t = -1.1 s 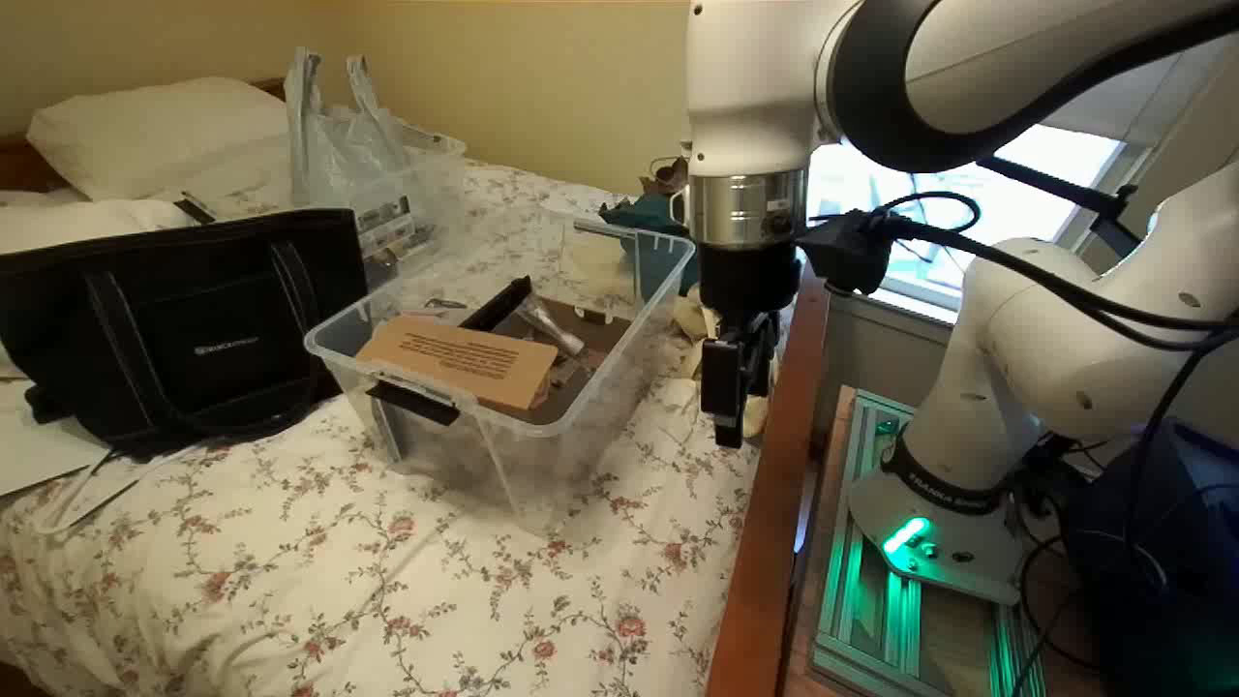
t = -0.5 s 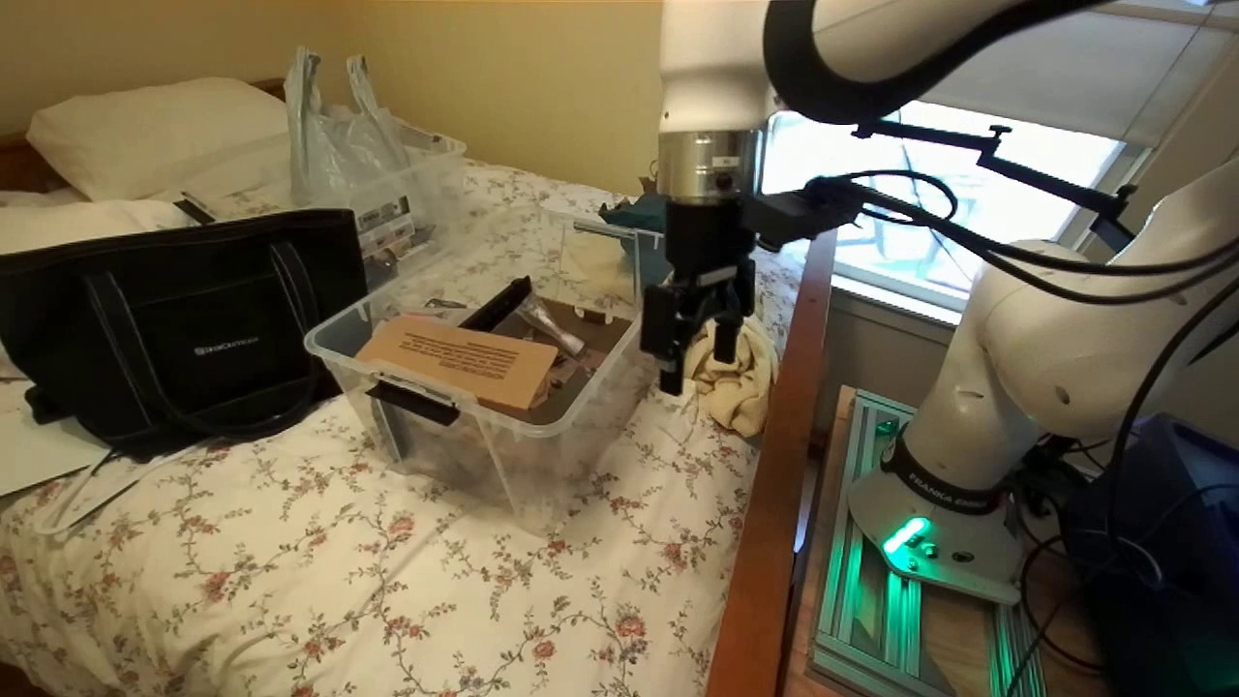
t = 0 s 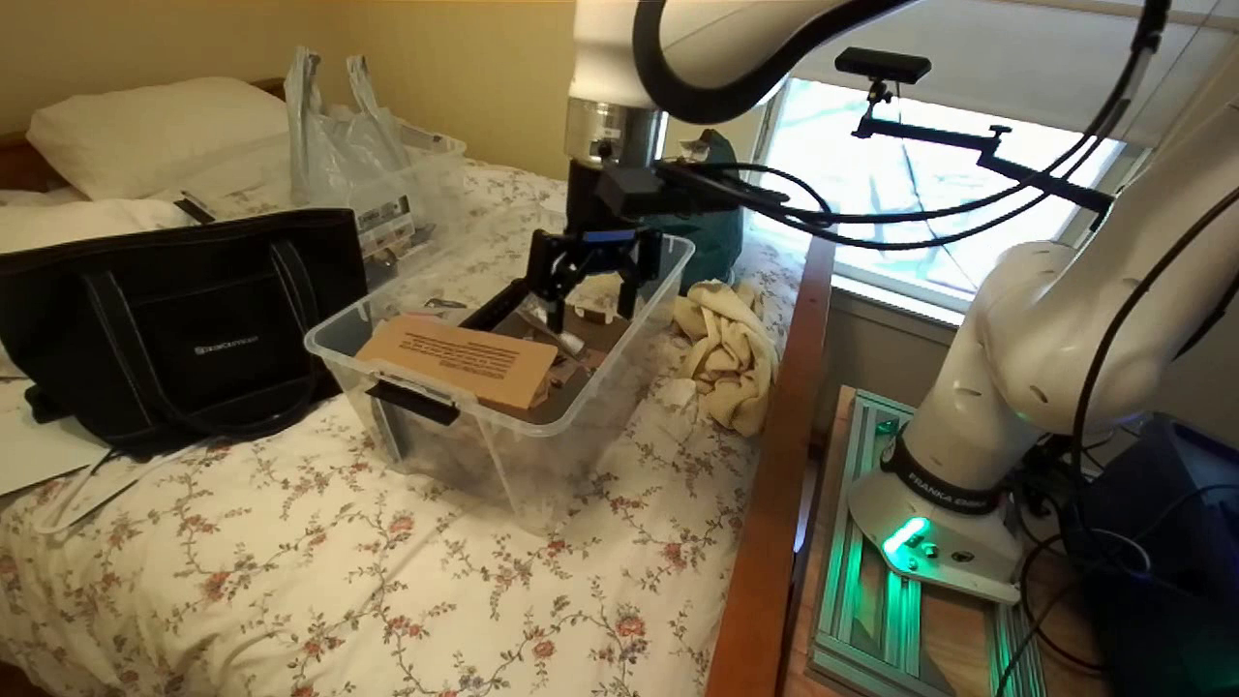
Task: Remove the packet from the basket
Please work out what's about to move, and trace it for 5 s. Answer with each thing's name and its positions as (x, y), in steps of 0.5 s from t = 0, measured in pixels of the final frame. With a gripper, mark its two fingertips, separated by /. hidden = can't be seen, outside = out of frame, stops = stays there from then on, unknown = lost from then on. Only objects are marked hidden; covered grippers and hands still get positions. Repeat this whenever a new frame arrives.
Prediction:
gripper: (622, 315)/(558, 328) (581, 306)/(515, 316) (581, 293)/(519, 307) (563, 271)/(513, 289) (559, 292)/(513, 312) (566, 292)/(520, 312) (558, 312)/(515, 333) (542, 343)/(499, 359) (537, 349)/(495, 363) (534, 361)/(503, 373) (525, 363)/(516, 367)

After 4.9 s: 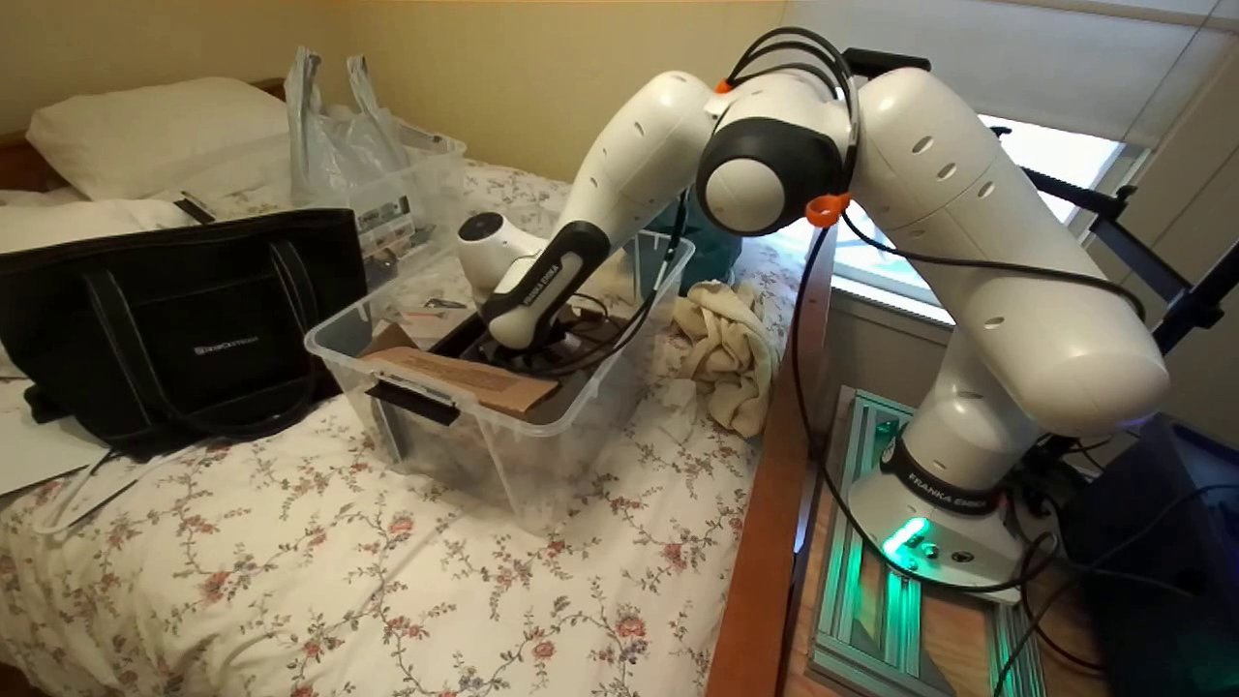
small clear packet: hidden hidden hidden (520, 283) (482, 248) (455, 239) (436, 242) (416, 247) hidden hidden hidden
gripper: (529, 364)/(513, 370) (522, 354)/(518, 356) (524, 321)/(520, 323) (518, 273)/(514, 275) (474, 242)/(469, 243) (444, 233)/(439, 233) (432, 239)/(427, 239) (416, 243)/(410, 243) (418, 249)/(392, 248) (432, 243)/(378, 241) (451, 243)/(398, 248)

